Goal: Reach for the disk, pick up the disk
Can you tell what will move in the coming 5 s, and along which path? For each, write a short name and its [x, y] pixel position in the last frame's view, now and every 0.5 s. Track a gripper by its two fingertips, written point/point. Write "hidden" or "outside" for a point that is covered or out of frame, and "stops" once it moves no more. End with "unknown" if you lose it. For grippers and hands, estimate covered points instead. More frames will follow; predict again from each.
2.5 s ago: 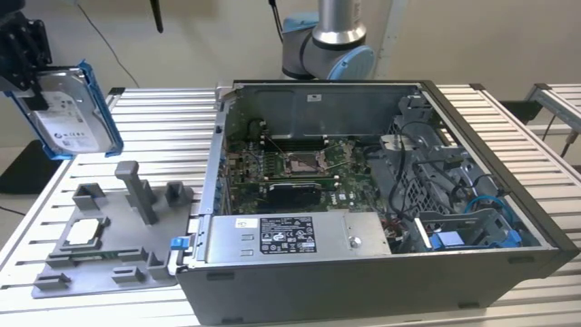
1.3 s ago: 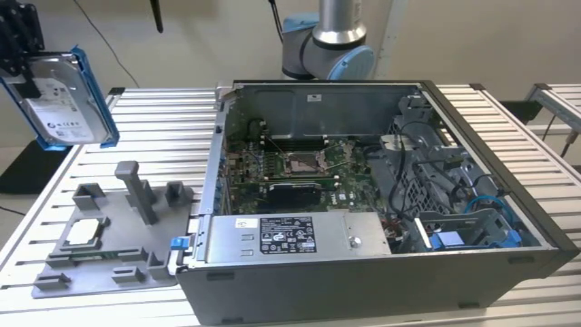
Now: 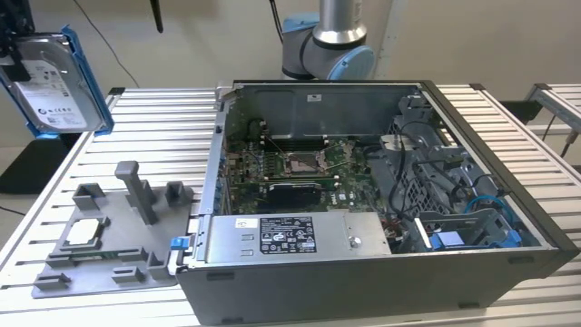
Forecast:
hard disk in blue caddy: [53, 84] [51, 80] [49, 75] [47, 72] [45, 68] [44, 64] [40, 58] [36, 50] [32, 42] [31, 38] [30, 37]
gripper: [42, 89]/[42, 89] [40, 86]/[40, 86] [38, 82]/[38, 82] [36, 79]/[36, 79] [33, 75]/[33, 75] [31, 71]/[31, 71] [28, 66]/[28, 66] [24, 58]/[24, 58] [19, 49]/[19, 49] [16, 44]/[16, 44] [16, 44]/[16, 44]

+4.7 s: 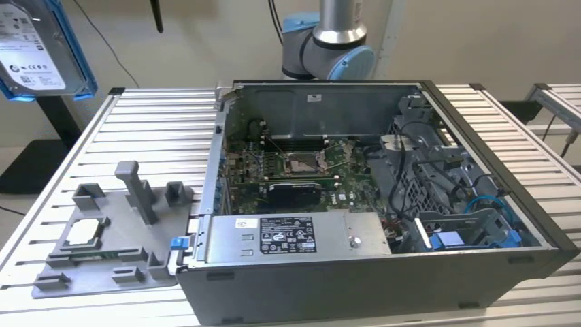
hard disk in blue caddy: [30, 37] [30, 37] [32, 37] [40, 37] [48, 37] [59, 37] [70, 37] [82, 37] [94, 36] [106, 36] [119, 36]
gripper: [16, 44]/[16, 44] [16, 44]/[16, 44] [17, 44]/[17, 44] [24, 43]/[24, 43] [37, 43]/[37, 43] [50, 43]/[50, 43] [64, 43]/[64, 43] [76, 43]/[76, 43] [89, 43]/[89, 43] [105, 42]/[105, 42] [117, 42]/[117, 42]

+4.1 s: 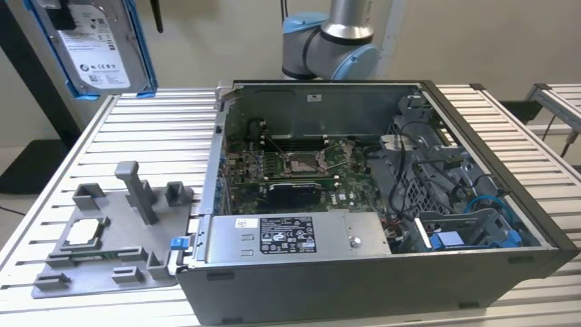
hard disk in blue caddy: [96, 36] [109, 36] [121, 36] [133, 36] [146, 36] [156, 36] [165, 36] [186, 36] [207, 35] [228, 35] [249, 35]
gripper: [92, 43]/[92, 43] [107, 42]/[107, 42] [119, 42]/[119, 42] [131, 42]/[131, 42] [143, 42]/[143, 42] [155, 42]/[155, 42] [166, 41]/[166, 41] [177, 41]/[177, 41] [191, 41]/[191, 41] [203, 41]/[203, 41] [246, 40]/[246, 40]

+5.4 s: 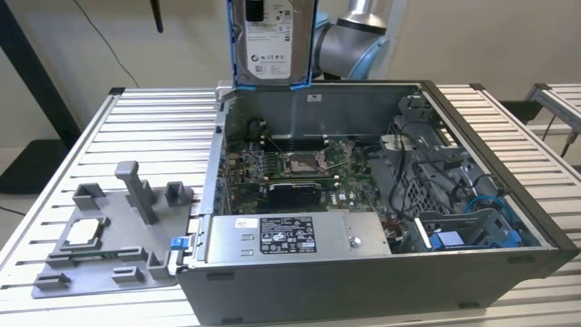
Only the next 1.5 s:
hard disk in blue caddy: [273, 28] [283, 28] [294, 28] [305, 28]
gripper: [264, 33]/[264, 33] [277, 33]/[277, 33] [290, 33]/[290, 33] [300, 32]/[300, 32]

